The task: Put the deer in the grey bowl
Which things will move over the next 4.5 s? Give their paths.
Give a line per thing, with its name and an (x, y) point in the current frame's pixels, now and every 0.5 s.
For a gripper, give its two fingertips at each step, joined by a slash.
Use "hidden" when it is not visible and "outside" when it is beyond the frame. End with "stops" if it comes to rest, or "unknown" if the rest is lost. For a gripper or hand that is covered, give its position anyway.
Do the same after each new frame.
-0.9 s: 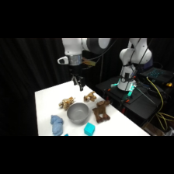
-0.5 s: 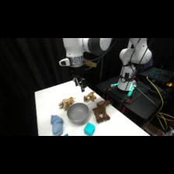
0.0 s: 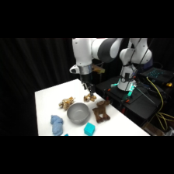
brown plush deer: (101, 111) (101, 111) (101, 111) (101, 111) (100, 111) (97, 104) (90, 93) (86, 98) (82, 102) (78, 107)
gripper: (86, 90)/(92, 96) (92, 97)/(98, 104) (95, 103)/(100, 110) (99, 107)/(103, 115) (100, 111)/(100, 112) (97, 103)/(98, 104) (90, 91)/(91, 92) (79, 93)/(79, 94) (76, 99)/(76, 100) (73, 97)/(74, 103)

